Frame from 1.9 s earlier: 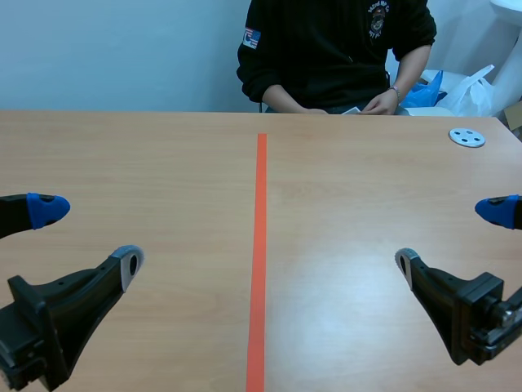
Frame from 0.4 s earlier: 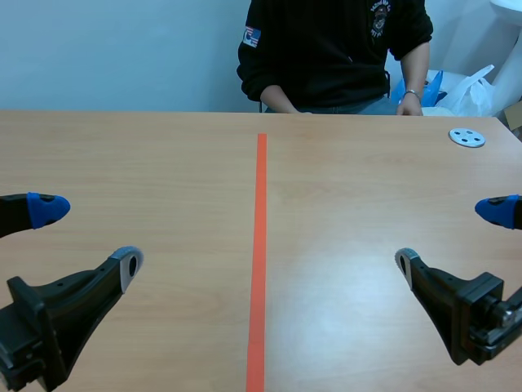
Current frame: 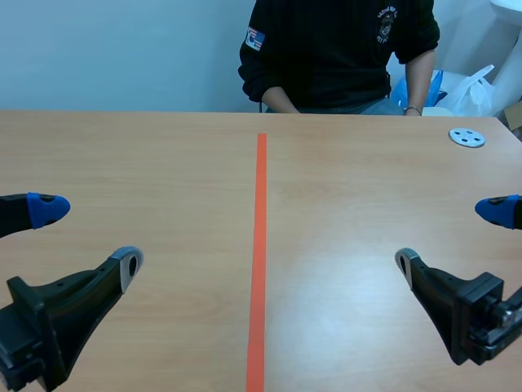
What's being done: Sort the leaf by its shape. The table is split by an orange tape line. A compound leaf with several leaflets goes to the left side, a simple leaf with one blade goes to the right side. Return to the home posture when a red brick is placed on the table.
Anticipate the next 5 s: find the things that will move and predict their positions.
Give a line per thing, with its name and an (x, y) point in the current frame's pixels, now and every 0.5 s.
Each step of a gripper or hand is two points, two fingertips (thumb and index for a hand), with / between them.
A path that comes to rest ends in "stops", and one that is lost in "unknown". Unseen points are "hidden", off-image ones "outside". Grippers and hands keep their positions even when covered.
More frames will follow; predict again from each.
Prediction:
small lobed-leaf card on red brick: hidden (322, 64) (255, 236) (256, 243) (257, 250) (258, 255) (258, 255) (257, 255) (253, 258) (266, 236) (349, 188)
ginkgo leaf card on yellow brick: hidden hidden hidden hidden hidden hidden hidden hidden (434, 103) (460, 95) (446, 97)
hand on the left: outside (316, 63)/(326, 75) (265, 235)/(245, 243) (276, 188)/(262, 197) (288, 140)/(279, 151) (297, 114)/(291, 125) (302, 113)/(295, 122) (301, 109)/(296, 114) (298, 109)/(292, 117) (294, 112)/(289, 122) (292, 113)/(288, 122)
hand on the right: outside outside outside outside outside (409, 88)/(415, 98) (397, 104)/(403, 110) (407, 110)/(413, 115) (421, 102)/(427, 107) (460, 83)/(470, 86) (450, 80)/(455, 87)
robot's right gripper: (407, 253)/(482, 210) (407, 253)/(482, 210) (407, 253)/(482, 210) (407, 253)/(482, 210) (397, 257)/(465, 210) (332, 267)/(384, 224) (258, 269)/(304, 226) (228, 279)/(261, 244) (243, 265)/(250, 257) (253, 249)/(256, 246) (329, 189)/(332, 186)

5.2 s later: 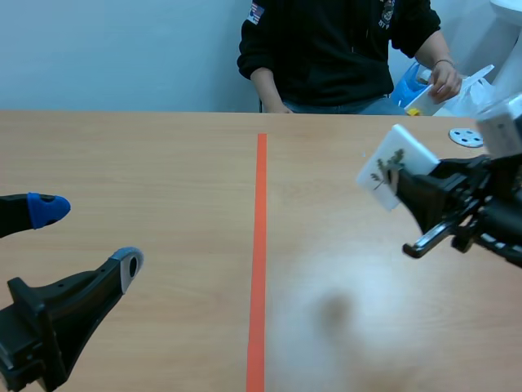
small lobed-leaf card on red brick: (398, 168) (507, 165) (515, 201) (484, 205) (471, 210) stops
ginkgo leaf card on yellow brick: (425, 102) (353, 114) (346, 117) (343, 118) (343, 119) (343, 119) (339, 112) (334, 99) (329, 87) (306, 138) (270, 232)
hand on the left: (292, 113)/(288, 122) (299, 111)/(294, 118) (321, 114)/(321, 120) (321, 110)/(319, 117) (328, 113)/(323, 118) (328, 113)/(324, 118) (326, 106)/(323, 113) (324, 94)/(323, 104) (321, 83)/(322, 95) (305, 133)/(296, 144) (280, 224)/(252, 232)
hand on the right: (431, 82)/(431, 94) (360, 104)/(361, 110) (353, 105)/(354, 113) (349, 103)/(347, 112) (347, 104)/(346, 113) (351, 105)/(343, 108) (364, 109)/(355, 109) (382, 113)/(379, 116) (400, 118)/(403, 124) outside outside
robot's right gripper: (390, 169)/(393, 167) (504, 162)/(508, 162) (519, 189)/outside (478, 201)/(481, 202) (463, 195)/(499, 202) (441, 173)/(508, 168) (395, 210)/(465, 184) (349, 248)/(429, 203) stops

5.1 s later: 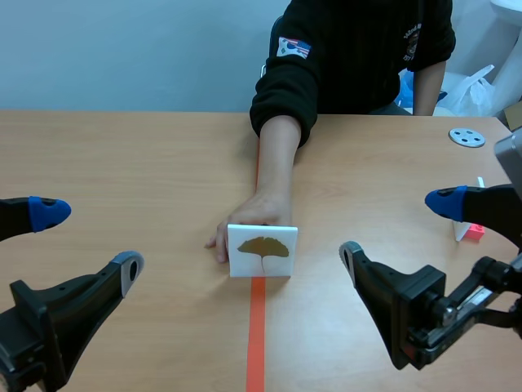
ginkgo leaf card on yellow brick: (263, 251) (263, 251) (263, 251) (263, 251) (263, 251) (263, 251) (263, 251) (226, 235) (189, 219) (141, 198) (62, 168)
hand on the left: (275, 242)/(243, 249) (286, 169)/(269, 178) (295, 112)/(289, 121) (292, 114)/(286, 123) (291, 114)/(286, 123) (291, 114)/(286, 123) (291, 114)/(286, 123) (290, 113)/(285, 122) stops
robot's left gripper: (70, 216)/(133, 254) (70, 216)/(133, 254) (73, 225)/(132, 266) (134, 246)/(178, 288) (190, 238)/(228, 277) (233, 234)/(270, 273) (245, 244)/(261, 260) (260, 247)/(262, 249) (243, 240)/(243, 241) (130, 187)/(131, 187) (65, 166)/(66, 166)

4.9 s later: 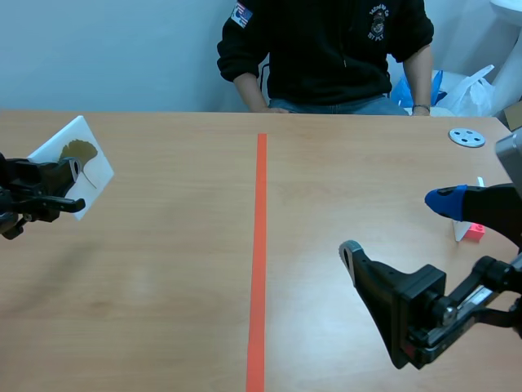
ginkgo leaf card on yellow brick: (70, 167) (32, 176) (37, 195) (43, 215) stops
large branched-leaf card on blue brick: hidden hidden hidden hidden hidden hidden (448, 107) (450, 100) (405, 96) (371, 88) (368, 78)
hand on the left: (289, 111)/(283, 118) (289, 111)/(283, 118) (294, 112)/(288, 120) (299, 113)/(293, 122) outside outside outside (307, 115)/(307, 125) (318, 109)/(322, 120) (343, 94)/(358, 109) (357, 89)/(368, 101)
hand on the right: outside (454, 102)/(457, 109) (438, 94)/(443, 100) (422, 86)/(429, 90) (414, 100)/(422, 105) (421, 106)/(429, 111) (452, 93)/(461, 95) (458, 86)/(467, 87) (419, 81)/(421, 87) (379, 71)/(375, 74) (382, 53)/(374, 51)
robot's left gripper: (71, 165)/(72, 165) (31, 174)/(32, 174) (35, 204)/(36, 204) (34, 214)/(45, 214) (8, 196)/(56, 193) (19, 162)/(68, 175) (95, 224)/(146, 255) (97, 226)/(155, 259) stops

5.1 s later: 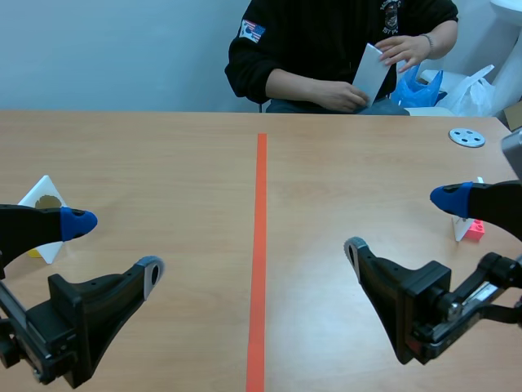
large branched-leaf card on blue brick: (369, 76) (304, 134) (260, 235) (263, 244) (263, 244) (263, 244) (263, 245) (263, 246) (298, 242) (383, 228) (468, 215)
hand on the left: (359, 88)/(369, 100) (306, 145)/(294, 158) (278, 218)/(237, 229) (292, 163)/(251, 172) (294, 110)/(283, 117) (293, 112)/(286, 121) stops
hand on the right: (385, 49)/(376, 46) (426, 114)/(446, 117) outside outside (405, 117)/(413, 124) (395, 112)/(403, 119) stops
robot's right gripper: (356, 242)/(435, 199) (356, 242)/(435, 199) (356, 242)/(435, 199) (360, 247)/(438, 204) (353, 243)/(413, 206) (289, 271)/(335, 230) (239, 282)/(280, 239) (256, 264)/(263, 256) (265, 245)/(268, 242) (353, 215)/(356, 212) (485, 217)/(489, 216)

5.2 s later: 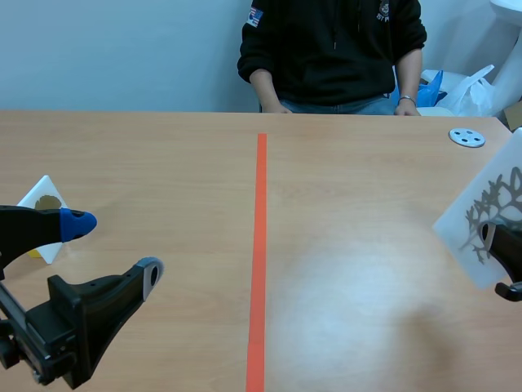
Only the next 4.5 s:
large branched-leaf card on blue brick: (502, 209) (512, 222) (496, 223) (488, 232) stops
hand on the left: (292, 112)/(286, 121) (292, 112)/(286, 121) (292, 112)/(286, 121) (291, 112)/(285, 121) (293, 111)/(287, 121) (295, 110)/(289, 118) (301, 110)/(295, 117) (309, 110)/(304, 116) (322, 100)/(322, 108) (340, 76)/(352, 87)
hand on the right: (396, 113)/(404, 119) (396, 113)/(404, 119) (396, 113)/(404, 119) (415, 112)/(422, 116) (418, 114)/(429, 117) (426, 115)/(442, 117) outside outside outside (360, 77)/(359, 84)
robot's right gripper: (488, 227)/(493, 227) (505, 231)/(509, 231) (481, 234)/(485, 234) (474, 240)/(496, 241) (466, 220)/(508, 221) (513, 165)/outside (456, 197)/outside (406, 206)/(476, 170) (357, 250)/(433, 199) (362, 252)/(448, 213)

